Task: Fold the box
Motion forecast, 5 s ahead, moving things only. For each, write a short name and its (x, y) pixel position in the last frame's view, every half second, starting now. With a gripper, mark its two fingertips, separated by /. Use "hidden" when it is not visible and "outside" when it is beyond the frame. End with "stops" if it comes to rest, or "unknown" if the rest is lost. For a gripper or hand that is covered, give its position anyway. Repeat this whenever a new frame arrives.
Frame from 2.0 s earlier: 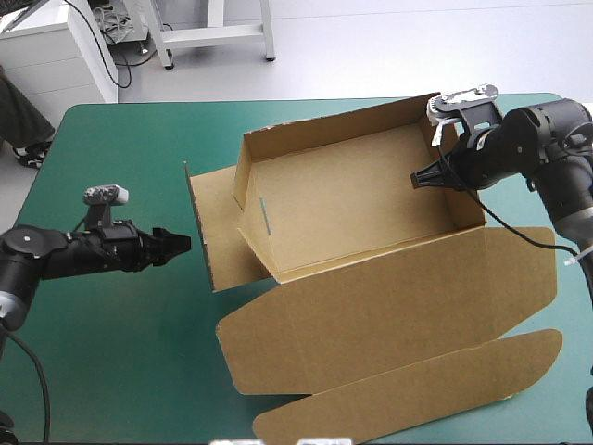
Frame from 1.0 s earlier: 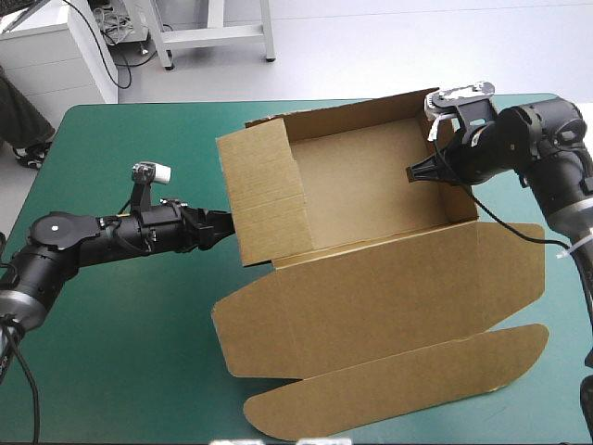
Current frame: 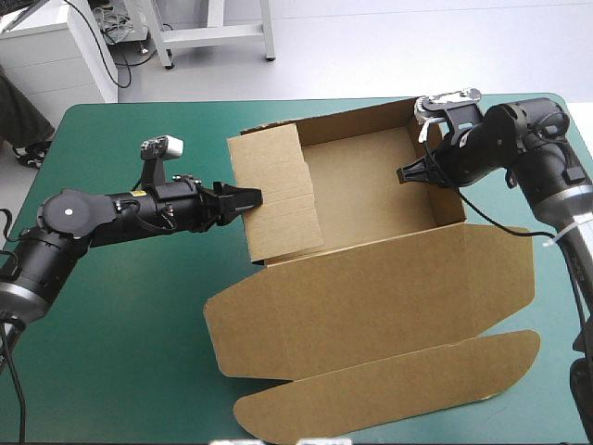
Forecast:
brown cardboard box: (367, 271) (339, 271) (331, 273) (325, 282) (321, 296) (325, 290) (328, 287) (338, 292) stops
left gripper: (260, 194)/(261, 201) (247, 196)/(247, 203) (231, 196)/(232, 201) (225, 197)/(232, 199) (233, 202)/(241, 203) (240, 203)/(248, 204) (240, 203)/(250, 204) (234, 213)/(265, 212) (223, 203)/(267, 202) (209, 174)/(257, 176) (182, 154)/(200, 184)
right gripper: (429, 174)/(437, 172) (401, 180)/(409, 179) (393, 182)/(401, 181) (384, 188)/(392, 187) (377, 197)/(385, 196) (382, 199)/(390, 198) (381, 198)/(392, 197) (378, 203)/(404, 197) (379, 189)/(413, 180) (383, 158)/(420, 149) (409, 135)/(439, 123)

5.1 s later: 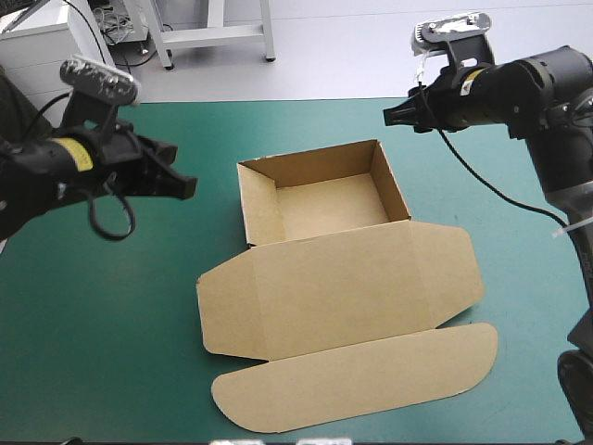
brown cardboard box: (340, 289) (340, 289) (340, 289) (343, 288) (364, 276) (468, 249) (524, 252) stops
left gripper: (174, 148)/(183, 187) (129, 278)/(132, 345) (123, 348)/(127, 428) (125, 364)/(130, 443) stops
right gripper: (417, 130)/(445, 116) (409, 142)/(441, 130) (386, 173)/(420, 164) (382, 196)/(409, 190) (410, 188)/(419, 186) (510, 181)/(518, 182) outside outside outside (481, 310)/(496, 254) (479, 396)/(496, 329)

